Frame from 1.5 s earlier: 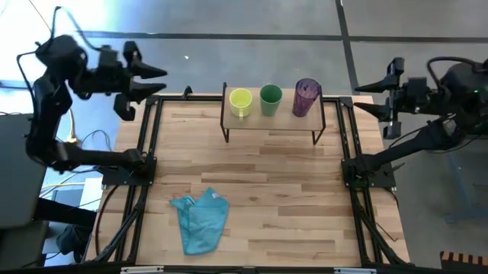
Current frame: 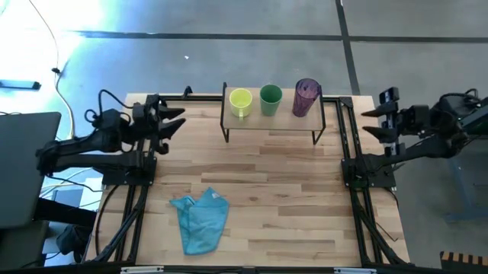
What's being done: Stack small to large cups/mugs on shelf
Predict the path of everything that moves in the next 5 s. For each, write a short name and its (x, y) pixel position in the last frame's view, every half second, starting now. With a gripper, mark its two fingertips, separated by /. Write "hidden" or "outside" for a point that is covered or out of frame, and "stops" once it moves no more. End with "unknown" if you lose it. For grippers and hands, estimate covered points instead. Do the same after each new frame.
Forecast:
robot's left gripper: (185, 109)/(186, 117) (173, 119)/(172, 127) (169, 122)/(167, 129) (170, 123)/(168, 130) (174, 128)/(172, 135) (179, 136)/(177, 144) (179, 135)/(176, 142) (179, 135)/(177, 142) (187, 140)/(185, 146) stops
robot's right gripper: (362, 126)/(361, 114) (357, 138)/(356, 127) (359, 146)/(358, 134) (338, 160)/(336, 149) (332, 162)/(329, 152) (326, 156)/(323, 147) (324, 154)/(321, 145) (321, 155)/(318, 146) (314, 152)/(313, 144) (315, 148)/(314, 140) (309, 149)/(309, 142)

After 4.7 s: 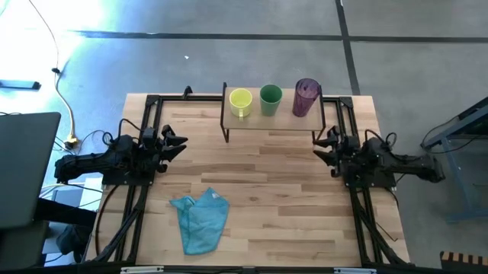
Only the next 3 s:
robot's left gripper: (188, 139)/(186, 145) (191, 143)/(190, 149) (191, 148)/(189, 154) (193, 152)/(192, 158) stops
robot's right gripper: (314, 151)/(313, 142) (309, 149)/(309, 141) (306, 154)/(307, 147) (305, 155)/(306, 147) (305, 160)/(305, 152) stops

